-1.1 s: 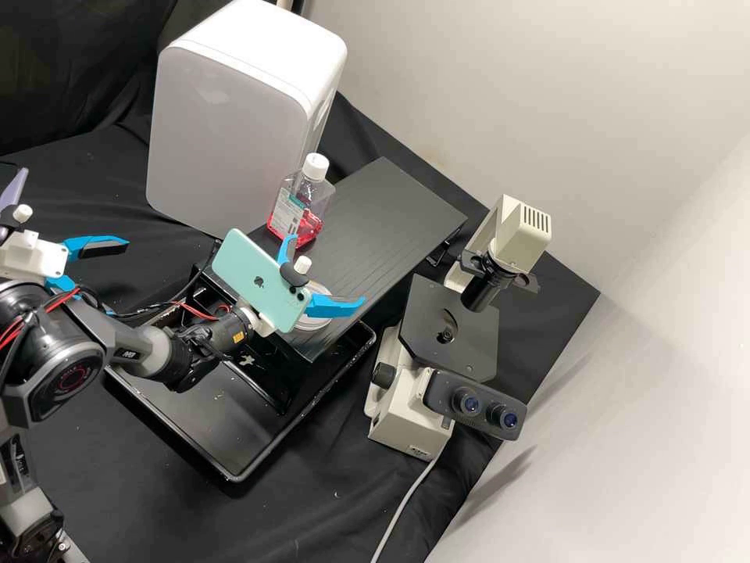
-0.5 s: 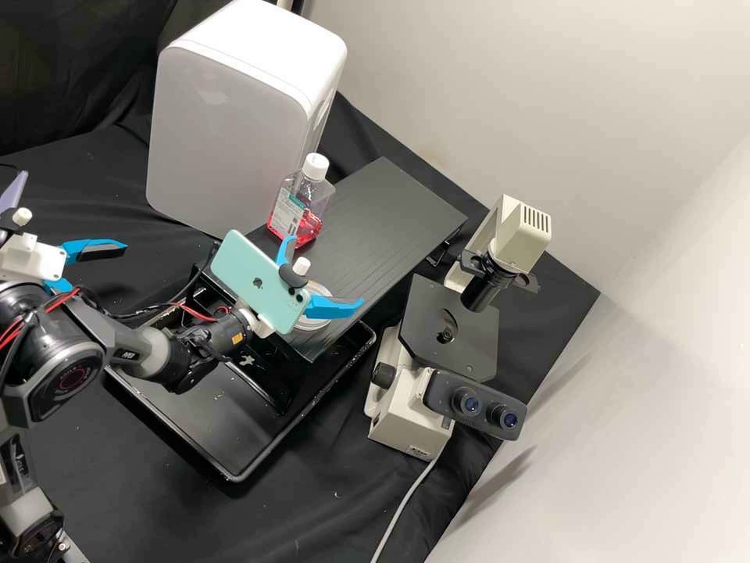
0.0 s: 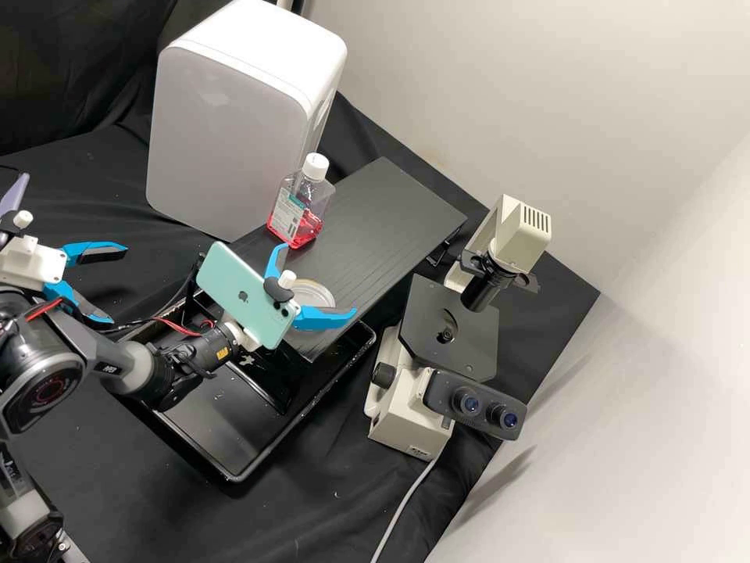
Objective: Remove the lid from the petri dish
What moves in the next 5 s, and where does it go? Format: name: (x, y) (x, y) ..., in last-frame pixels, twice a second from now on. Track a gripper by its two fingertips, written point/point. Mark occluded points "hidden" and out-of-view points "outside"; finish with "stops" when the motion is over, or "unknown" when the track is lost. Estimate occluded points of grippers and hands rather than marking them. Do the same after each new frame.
robot's right gripper: (351, 315)/(287, 251) (341, 336)/(281, 271) (341, 336)/(281, 271) (344, 333)/(284, 268) (345, 331)/(291, 270) (337, 308)/(295, 267) (344, 320)/(281, 259) (344, 320)/(281, 259) (340, 334)/(278, 272) (341, 339)/(280, 277) (337, 323)/(296, 282)

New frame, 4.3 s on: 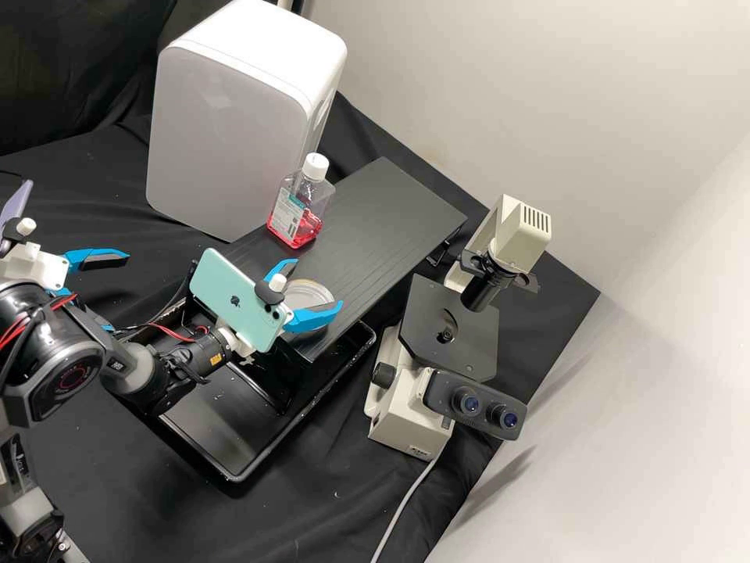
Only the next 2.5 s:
robot's right gripper: (344, 320)/(281, 259) (344, 320)/(281, 259) (340, 334)/(278, 272) (340, 340)/(280, 278) (337, 323)/(296, 282) (336, 322)/(295, 281)

